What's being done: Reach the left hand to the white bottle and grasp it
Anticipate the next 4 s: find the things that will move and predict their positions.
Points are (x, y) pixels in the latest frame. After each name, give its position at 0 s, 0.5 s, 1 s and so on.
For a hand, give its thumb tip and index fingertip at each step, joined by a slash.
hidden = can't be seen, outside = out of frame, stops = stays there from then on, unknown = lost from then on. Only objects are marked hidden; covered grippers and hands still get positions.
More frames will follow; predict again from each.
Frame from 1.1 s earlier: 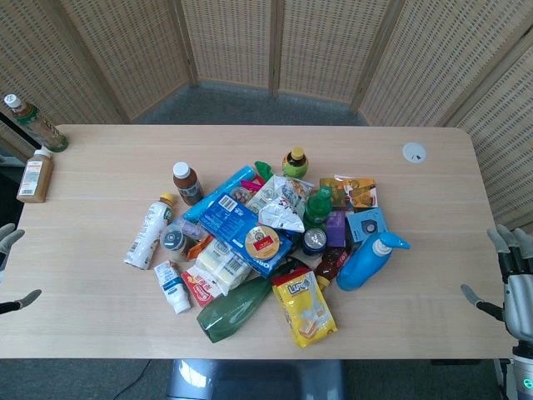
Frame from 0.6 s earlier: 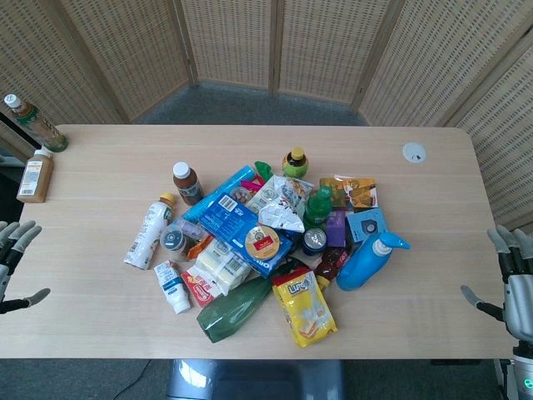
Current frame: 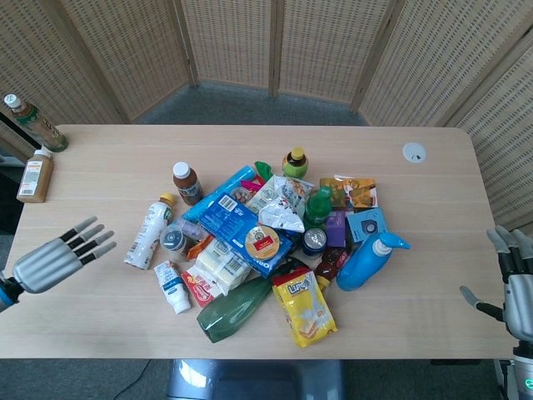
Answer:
white bottle with yellow cap: (150, 233) (150, 233) (150, 233) (150, 233) (150, 233) (150, 233) (147, 229) (138, 225) (121, 203)
left robot hand: (90, 267)/(116, 244) (118, 258)/(142, 240) (131, 256)/(156, 239) (137, 254)/(158, 243) (139, 255)/(162, 252) (137, 255)/(161, 255) (136, 251)/(158, 253) (119, 234)/(145, 233) (85, 210)/(109, 199)

